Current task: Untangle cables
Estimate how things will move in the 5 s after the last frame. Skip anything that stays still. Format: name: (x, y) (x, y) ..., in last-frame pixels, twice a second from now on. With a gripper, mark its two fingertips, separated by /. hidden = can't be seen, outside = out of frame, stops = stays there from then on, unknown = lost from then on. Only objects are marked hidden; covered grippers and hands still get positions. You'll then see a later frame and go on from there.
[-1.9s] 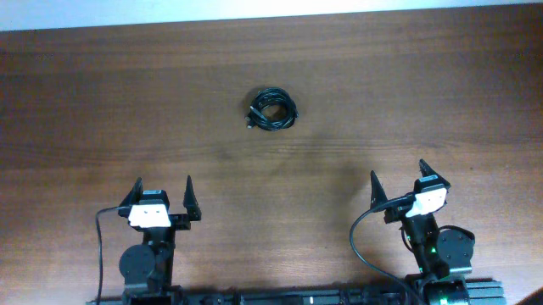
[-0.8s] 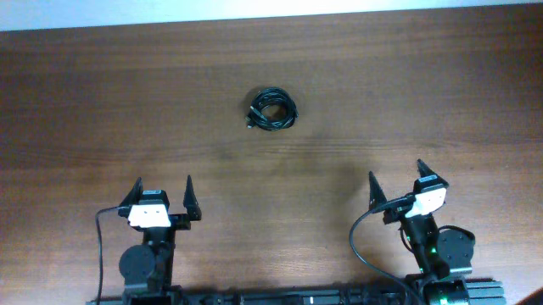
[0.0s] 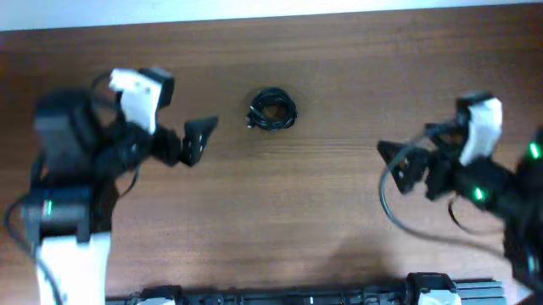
short black cable: (272, 109) (272, 109) (271, 110) (264, 122) (259, 142) (226, 67) (175, 31) (116, 36) (92, 88) (70, 103) (83, 115)
long black cable: (272, 109) (272, 109) (271, 110) (264, 126) (261, 157) (251, 148) stops
looped black cable: (272, 109) (272, 109) (271, 110) (265, 126) (262, 158) (252, 154) stops
robot's left gripper: (169, 97)/(214, 121) (204, 134)/(235, 131) (204, 137)/(235, 133) (216, 135)/(243, 131) (236, 132)/(236, 132) (218, 20)/(218, 20) outside outside (15, 101)/(48, 79) (52, 101)/(57, 69) (53, 139)/(78, 109)
robot's right gripper: (383, 145)/(425, 128) (280, 114)/(315, 114) (274, 116)/(288, 122) (253, 75)/(253, 75) (237, 93)/(237, 93) (279, 127)/(302, 128) (278, 130)/(302, 130) (282, 131)/(307, 131) (285, 129)/(315, 129) (287, 132)/(317, 131) (290, 138)/(321, 138)

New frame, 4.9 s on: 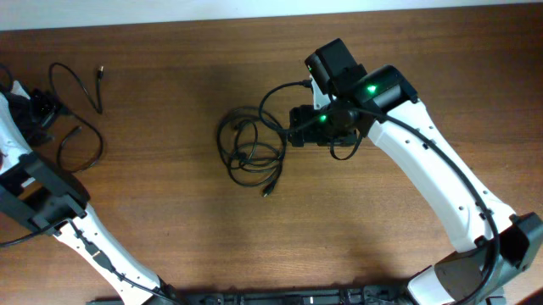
short black cable: (79, 116) (99, 112) (104, 97) (100, 72) (109, 64) (109, 64) (109, 64) (109, 64) hidden hidden (109, 64)
long black cable: (251, 148) (251, 148) (251, 148) (251, 148) (251, 148) (251, 148) (251, 148) (251, 148) (240, 122) (211, 97) (138, 113)
robot's left gripper: (53, 136)/(70, 116) (86, 112)/(115, 91) (99, 121)/(102, 119) (59, 30)/(59, 30) (129, 70)/(149, 53) (219, 99)/(251, 95) (233, 133)/(268, 134) (244, 148)/(251, 147) (222, 19)/(222, 19) outside outside
robot's right gripper: (290, 137)/(321, 137) (288, 135)/(319, 134) (287, 131)/(318, 131) (285, 136)/(315, 136) (328, 122)/(370, 129) (344, 116)/(386, 126) stops

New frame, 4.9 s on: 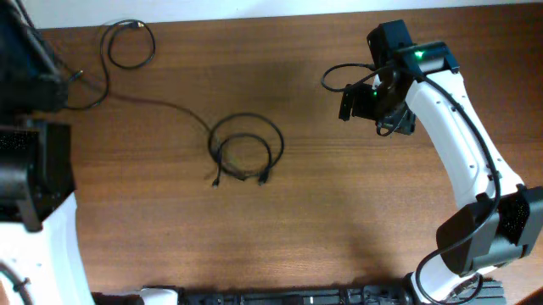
long black cable: (140, 103) (129, 153) (119, 181) (108, 191) (106, 191) (106, 191) (110, 183) (119, 161) (155, 130) (138, 121) (70, 160)
looped black cable: (245, 150) (238, 158) (236, 161) (236, 161) (236, 161) (236, 161) (231, 161) (217, 163) (215, 158) stops
robot's left gripper: outside outside (16, 123)/(16, 123) outside/(9, 145) (140, 141)/(163, 121) (175, 129)/(197, 118) (178, 136)/(194, 127) (180, 94)/(180, 94) (189, 56)/(189, 56) (180, 56)/(180, 56) (31, 90)/(31, 90)

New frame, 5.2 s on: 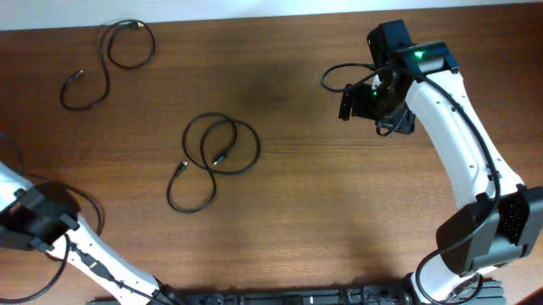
long black cable: (47, 188) (47, 184) (47, 181) (47, 180) (49, 178) (49, 176) (55, 136) (58, 133) (61, 130) stops
robot's left gripper: outside outside/(1, 139) (12, 224)/(29, 197) (36, 235)/(55, 208) (58, 204)/(58, 204) (68, 186)/(73, 178) (75, 121)/(75, 121) (78, 119)/(71, 100) (151, 85)/(178, 76) (68, 91)/(100, 81) (85, 97)/(110, 98)

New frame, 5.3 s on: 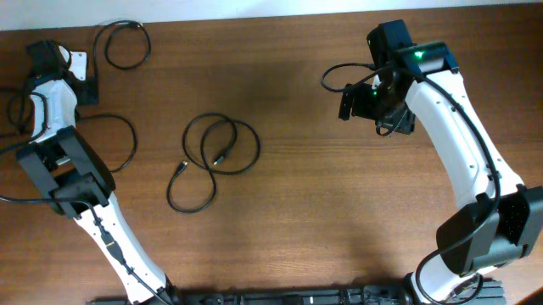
looped black cable: (214, 158) (214, 158) (214, 158) (214, 158) (214, 158) (216, 159) (215, 159) (213, 150) (221, 167) (220, 166) (217, 159)
robot's left gripper: (84, 92)/(84, 92) (136, 39)/(144, 29) (153, 98)/(188, 85) (170, 137)/(208, 127) (180, 159)/(216, 153) (191, 157)/(209, 153) (199, 154)/(199, 154) (191, 132)/(191, 132) (199, 167)/(208, 165) (197, 172)/(215, 170) (210, 171)/(210, 171)

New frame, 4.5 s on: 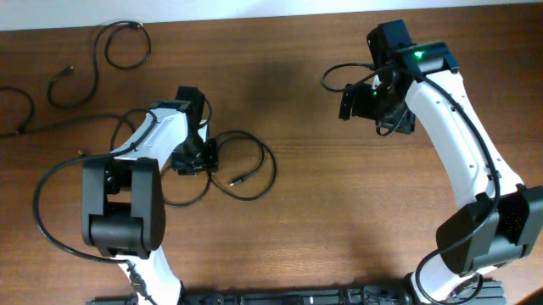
looped black cable: (221, 167) (218, 159) (206, 143) (151, 157) (92, 179) (55, 193) (63, 192) (70, 191) (71, 195) (55, 218) (40, 229)
robot's left gripper: (196, 172)/(213, 170) (209, 171)/(209, 171) (173, 120)/(173, 120) (77, 123)/(77, 123) outside outside (15, 194)/(20, 175) (96, 165)/(110, 147) (104, 160)/(109, 154) (80, 178)/(80, 178) (48, 204)/(53, 190)

